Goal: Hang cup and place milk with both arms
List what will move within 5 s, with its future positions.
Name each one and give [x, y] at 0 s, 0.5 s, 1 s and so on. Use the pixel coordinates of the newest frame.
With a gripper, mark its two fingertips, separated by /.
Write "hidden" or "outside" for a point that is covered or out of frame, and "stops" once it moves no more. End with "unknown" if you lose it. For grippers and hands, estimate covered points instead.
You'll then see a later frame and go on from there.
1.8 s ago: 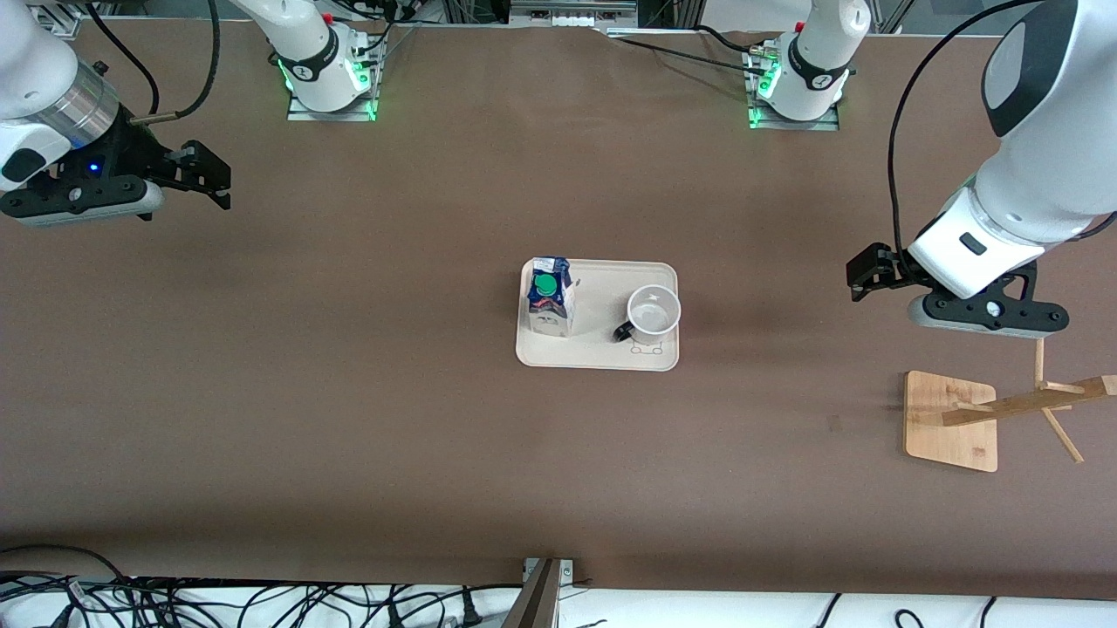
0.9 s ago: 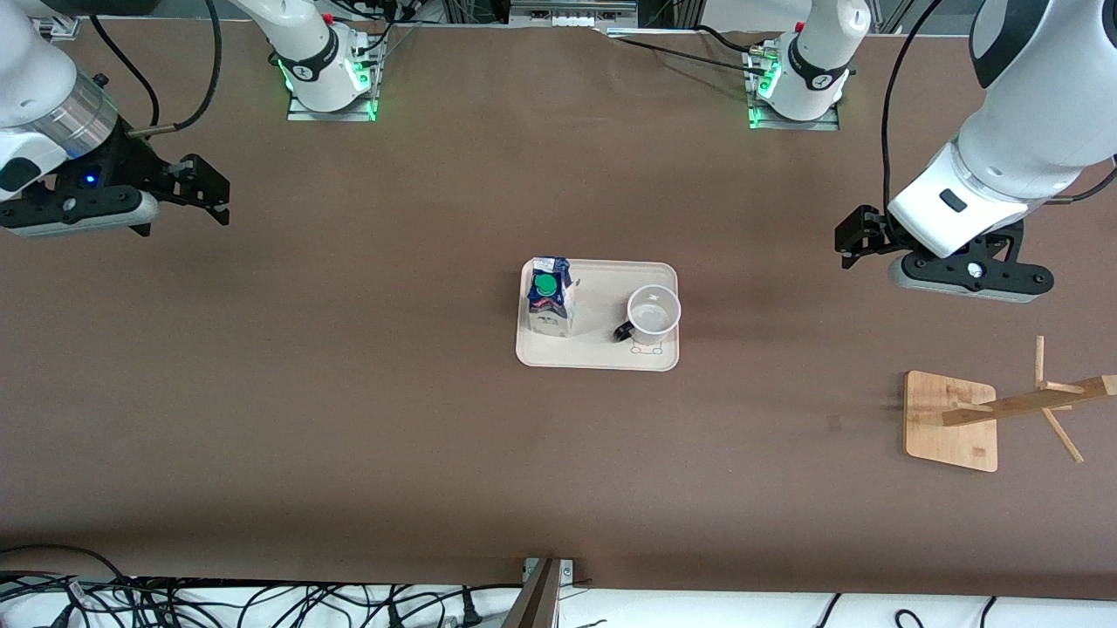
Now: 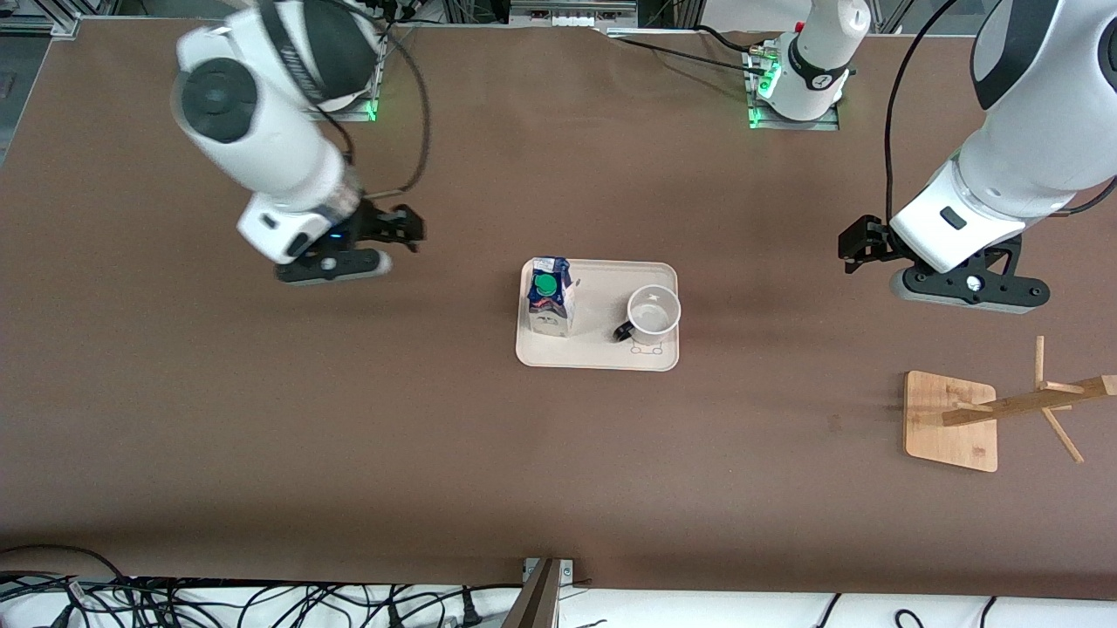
milk carton with green cap: [550, 297] [550, 297] [550, 297] [550, 297] [542, 301] [490, 321] [363, 334] [315, 322] [309, 317] stops
robot's left gripper: [851, 266]/[924, 275] [851, 264]/[925, 273] [851, 263]/[924, 272] [850, 263]/[924, 271] [850, 263]/[924, 271] [850, 262]/[924, 271] [848, 260]/[921, 270] [844, 259]/[917, 268] [804, 251]/[868, 263] [766, 242]/[822, 274] [700, 255]/[734, 301]
robot's right gripper: [354, 255]/[413, 248] [500, 251]/[554, 258] [523, 261]/[574, 268] [527, 273]/[576, 279] [539, 282]/[556, 284] [496, 300]/[509, 301] [353, 317]/[364, 316] [302, 313]/[312, 311] [275, 320]/[313, 312] [235, 324]/[287, 314] [151, 255]/[217, 244]

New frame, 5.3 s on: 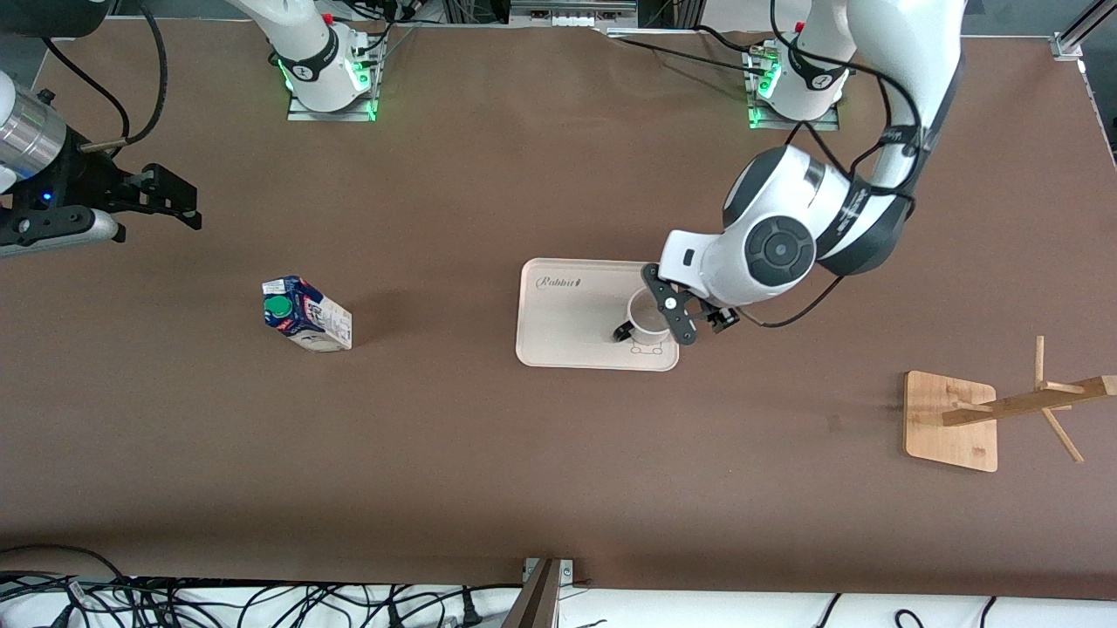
white smiley cup with black handle: [651, 314] [651, 314] [651, 314] [649, 312] [646, 313] [692, 310] [800, 337] [886, 344] [962, 343] [1019, 342] [1037, 346]
robot's left gripper: [679, 265]/[704, 312] [650, 274]/[671, 319] [636, 265]/[654, 308] [633, 282]/[641, 301] [633, 293]/[634, 295] [663, 288]/[665, 291] [768, 303]/[771, 306] [896, 336]/[900, 337] [952, 325]/[956, 326] [992, 323]/[996, 324] [1013, 330]/[1017, 330]

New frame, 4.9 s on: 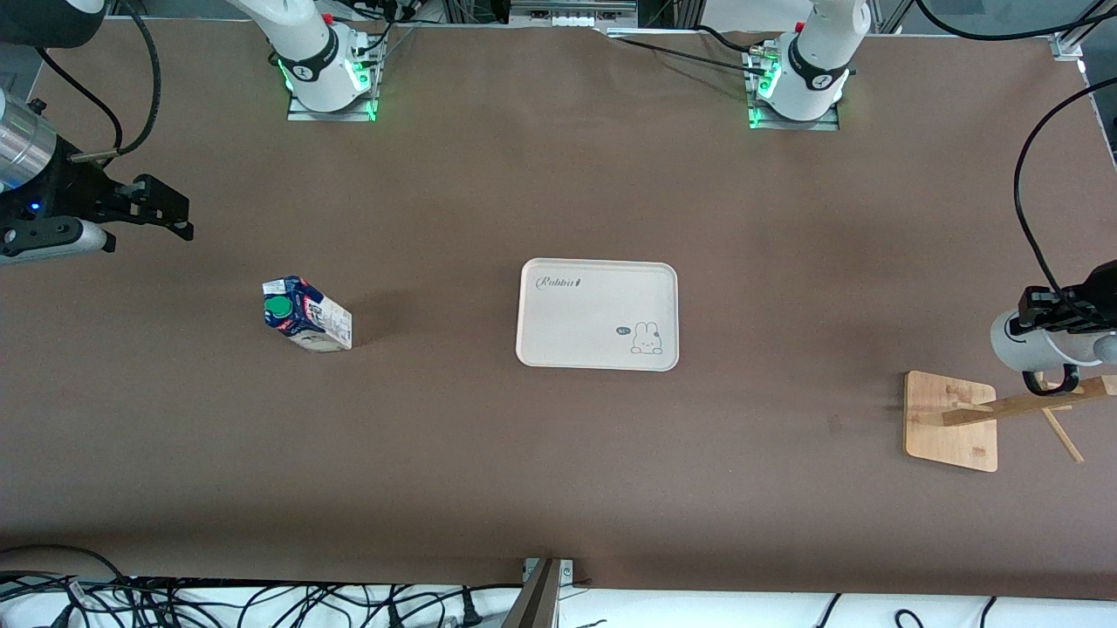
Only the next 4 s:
white smiley cup with black handle: [1037, 345] [1042, 356] [1048, 418] [1020, 383] [1023, 402] stops
robot's left gripper: [1013, 329]/[1016, 329] [1019, 336]/[1022, 337] [1005, 337]/[1038, 344] [943, 334]/[1011, 350] [926, 326]/[992, 342] [972, 313]/[1037, 332] [925, 288]/[996, 295] [916, 257]/[987, 265] [906, 249]/[976, 258]

